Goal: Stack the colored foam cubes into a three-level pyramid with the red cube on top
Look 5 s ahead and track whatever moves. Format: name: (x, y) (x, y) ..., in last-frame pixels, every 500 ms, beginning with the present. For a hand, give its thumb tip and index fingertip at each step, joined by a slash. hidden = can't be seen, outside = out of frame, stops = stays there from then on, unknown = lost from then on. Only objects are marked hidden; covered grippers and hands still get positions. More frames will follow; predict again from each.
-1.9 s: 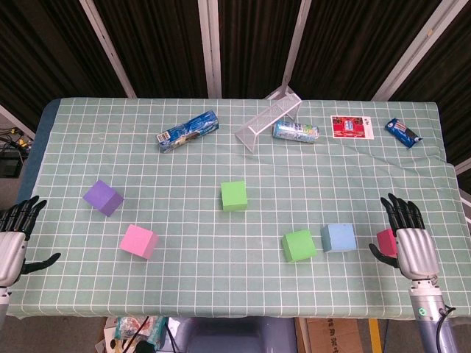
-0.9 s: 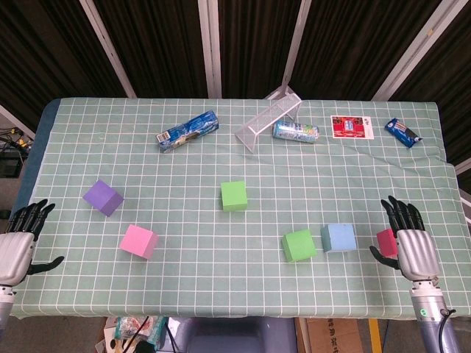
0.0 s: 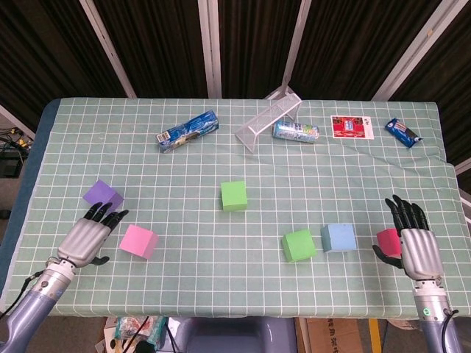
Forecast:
pink foam cube: (139, 241) (139, 241) (141, 244) (158, 227) (185, 203) (205, 197) (208, 199) (211, 196) (213, 194) (214, 190) (213, 189)
left robot hand: (109, 258)/(128, 211) (125, 262)/(148, 218) (134, 259)/(152, 214) (154, 242)/(165, 195) (183, 217)/(189, 169) (202, 210)/(208, 165) (208, 210)/(213, 165) (211, 208)/(217, 163) (213, 206)/(220, 161) (214, 202)/(221, 157) (213, 201)/(221, 156)
right robot hand: (373, 246)/(386, 199) (373, 245)/(386, 198) (373, 245)/(386, 198) (376, 244)/(390, 197) (380, 243)/(397, 196) stops

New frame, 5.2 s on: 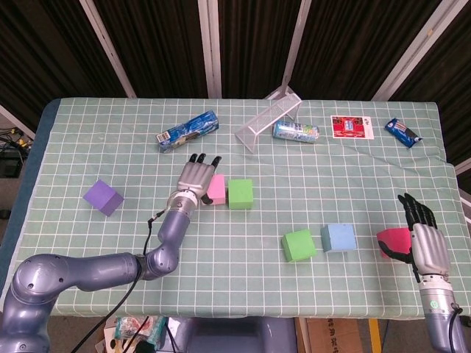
left robot hand: (212, 201)/(220, 157) (211, 206)/(222, 163) (211, 206)/(222, 163) (212, 205)/(223, 163) (214, 206)/(225, 163) (214, 206)/(225, 163) (215, 206)/(226, 163) (211, 208)/(223, 165) (203, 206)/(214, 163) (197, 200)/(208, 156) (200, 199)/(213, 155)

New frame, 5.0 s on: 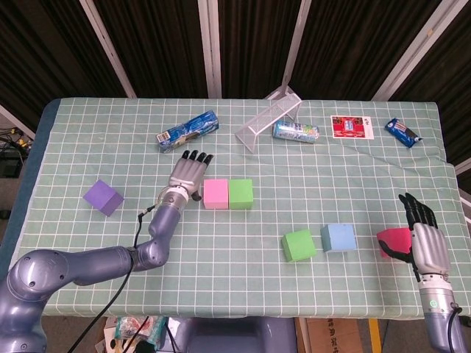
left robot hand: (200, 199)/(213, 155) (202, 197)/(217, 154) (206, 197)/(222, 155) (198, 198)/(210, 155) (171, 205)/(175, 154) (125, 218)/(120, 163) (113, 224)/(104, 167) (112, 223)/(103, 166) (111, 221)/(102, 164) stops
right robot hand: (379, 240)/(399, 195) (378, 240)/(399, 195) (379, 240)/(399, 195) (379, 242)/(398, 197) (378, 243)/(394, 198) (367, 248)/(378, 200) (334, 262)/(327, 212) (317, 271)/(300, 224) (307, 269)/(290, 225) (302, 266)/(285, 222) (294, 254)/(280, 209)

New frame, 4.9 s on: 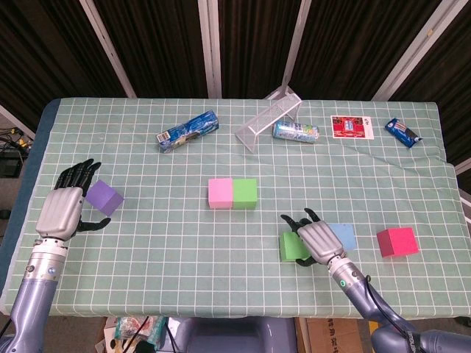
green foam cube: (296, 246) (294, 215) (292, 196) (281, 193) (274, 192) (269, 192) stops
left robot hand: (110, 218)/(101, 163) (110, 217)/(100, 161) (109, 215)/(98, 159) (108, 214)/(97, 158) (106, 213)/(95, 158) (105, 212)/(94, 157) stops
right robot hand: (296, 260)/(281, 215) (292, 229)/(282, 183) (291, 209)/(285, 164) (280, 205)/(274, 161) (273, 204)/(264, 160) (269, 204)/(258, 161) (268, 205)/(256, 163) (268, 206)/(255, 165) (269, 205)/(257, 165) (269, 210)/(258, 168) (270, 212)/(260, 171)

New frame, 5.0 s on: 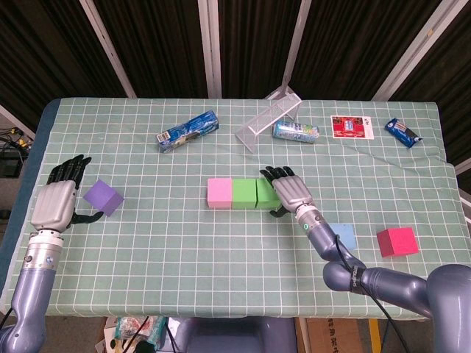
left robot hand: (103, 213)/(91, 158) (102, 213)/(91, 158) (102, 210)/(89, 155) (111, 200)/(103, 148) (140, 190)/(141, 142) (175, 190)/(182, 149) (197, 192)/(209, 154) (206, 194)/(220, 156) (210, 195)/(224, 158) (208, 195)/(221, 156) (195, 193)/(204, 146)
right robot hand: (270, 212)/(260, 171) (275, 210)/(267, 167) (312, 215)/(310, 170) (341, 216)/(346, 168) (346, 209)/(355, 159) (349, 204)/(361, 154) (350, 201)/(364, 152) (349, 201)/(363, 152) (349, 201)/(363, 151) (348, 202)/(362, 152) (346, 205)/(360, 155)

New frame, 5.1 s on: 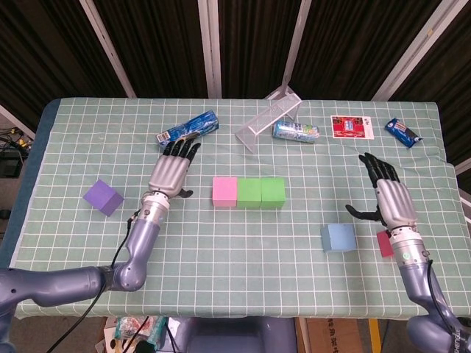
light blue foam cube: (339, 238) (339, 238) (339, 238) (339, 238) (339, 238) (339, 238) (337, 236) (327, 222) (297, 198) (264, 185) (250, 185)
left robot hand: (192, 192)/(200, 143) (145, 203)/(138, 149) (123, 217)/(114, 161) (121, 219)/(112, 163) (121, 220)/(112, 163) (120, 219)/(111, 163) (120, 218)/(111, 162) (119, 217)/(110, 161) (118, 216)/(108, 159) (116, 214)/(104, 158) (113, 213)/(101, 157)
right robot hand: (346, 205)/(359, 155) (347, 222)/(353, 173) (361, 255)/(361, 205) (357, 267)/(352, 217) (349, 267)/(341, 220) (344, 262)/(334, 216) (338, 253)/(329, 208) (327, 236)/(318, 192) (297, 212)/(287, 165) (265, 199)/(252, 153) (251, 197)/(235, 154)

